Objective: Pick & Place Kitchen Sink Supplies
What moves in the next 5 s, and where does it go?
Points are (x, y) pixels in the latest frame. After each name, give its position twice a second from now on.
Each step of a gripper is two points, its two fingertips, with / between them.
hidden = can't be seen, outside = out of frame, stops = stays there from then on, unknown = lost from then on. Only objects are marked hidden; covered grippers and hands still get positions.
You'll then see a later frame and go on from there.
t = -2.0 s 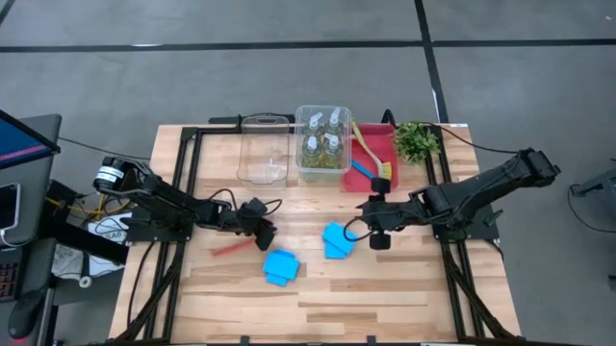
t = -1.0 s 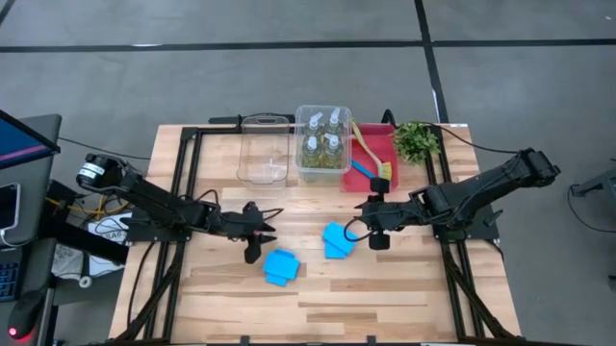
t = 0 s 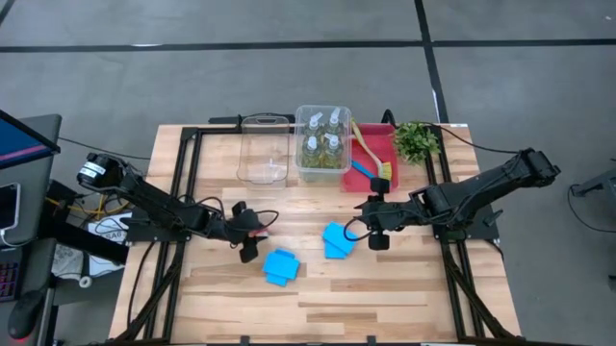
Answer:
red dish brush: (253, 232) (251, 230) (258, 227) (267, 217) (269, 202) (279, 206) (296, 215) (306, 218) stops
left gripper: (269, 237)/(267, 229) (261, 235)/(259, 228) (266, 234)/(264, 227) (275, 224)/(273, 218) (277, 208)/(275, 202) (287, 213)/(285, 207) (302, 223)/(302, 218) (311, 227)/(311, 221) (313, 228)/(313, 219) stops
right gripper: (354, 218)/(354, 208) (353, 218)/(353, 208) (351, 218)/(351, 208) (337, 217)/(337, 206) (310, 212)/(311, 202) (297, 214)/(297, 205) (296, 220)/(296, 211) (296, 222)/(296, 214) stops

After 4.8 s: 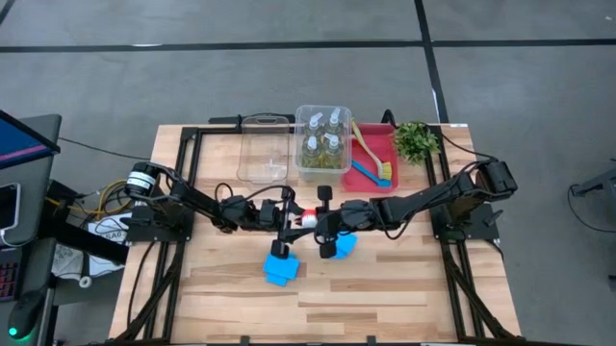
red dish brush: (307, 219) (307, 219) (309, 219) (309, 219) (309, 219) (309, 219) (310, 218) (311, 217) (314, 215) (329, 215) (336, 208)
left gripper: (315, 230)/(314, 215) (315, 232)/(314, 213) (299, 230)/(301, 212) (290, 222)/(291, 205) (285, 217)/(285, 201) stops
right gripper: (295, 221)/(295, 217) (295, 221)/(295, 217) (295, 220)/(295, 216) (295, 220)/(295, 216) (296, 220)/(296, 216) (296, 219)/(296, 215) (296, 218)/(296, 215) (298, 216)/(298, 214) (301, 214)/(301, 212) (315, 212)/(315, 210) (322, 204)/(323, 202)

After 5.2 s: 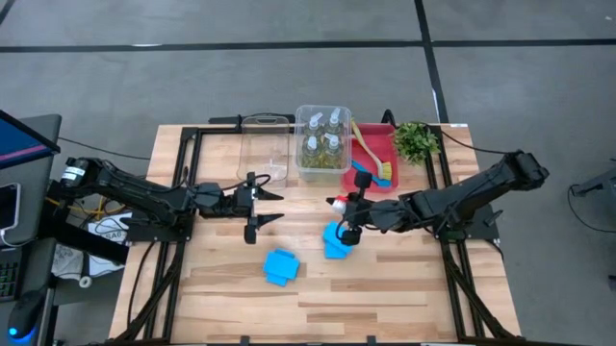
red dish brush: (339, 206) (339, 206) (339, 206) (340, 205) (350, 195) (366, 179) (369, 161) (367, 151) stops
left gripper: (284, 214)/(284, 198) (284, 214)/(284, 198) (284, 214)/(284, 198) (284, 214)/(284, 198) (284, 214)/(284, 198) (284, 210)/(283, 194) (284, 203)/(282, 188) stops
right gripper: (325, 201)/(326, 199) (325, 201)/(326, 199) (325, 201)/(326, 199) (328, 199)/(329, 197) (341, 189)/(342, 186) (359, 172)/(361, 170) (363, 155)/(366, 153) (363, 147)/(366, 145) stops

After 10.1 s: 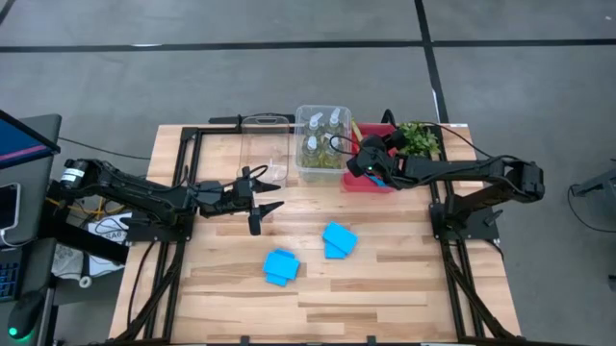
right gripper: (352, 151)/(372, 139) (347, 165)/(365, 149) (347, 184)/(357, 165) (347, 203)/(352, 184) (346, 219)/(349, 200) (345, 235)/(346, 216) (343, 240)/(344, 222) (343, 241)/(344, 223) (343, 242)/(344, 225) (342, 242)/(343, 228) (339, 242)/(340, 232)

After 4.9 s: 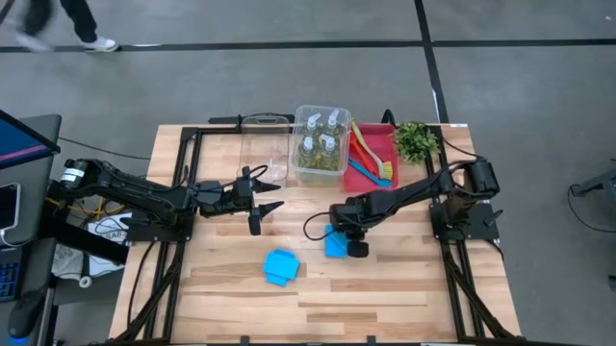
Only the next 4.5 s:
blue sponge: (340, 237) (336, 240) (330, 233) (325, 229) (313, 202) (310, 192) (308, 193) (305, 194) (301, 195) (298, 196)
left gripper: (284, 202)/(282, 187) (284, 202)/(282, 187) (284, 202)/(282, 187) (284, 202)/(282, 187) (285, 201)/(282, 186) (296, 205)/(293, 190) (300, 198)/(296, 185) (300, 196)/(297, 186) stops
right gripper: (340, 242)/(341, 232) (335, 242)/(335, 235) (330, 235)/(330, 229) (325, 232)/(326, 226) (316, 207)/(319, 203) (314, 198)/(317, 194) (313, 199)/(316, 195) (310, 200)/(314, 195) (308, 202)/(313, 195) (306, 203)/(312, 195)

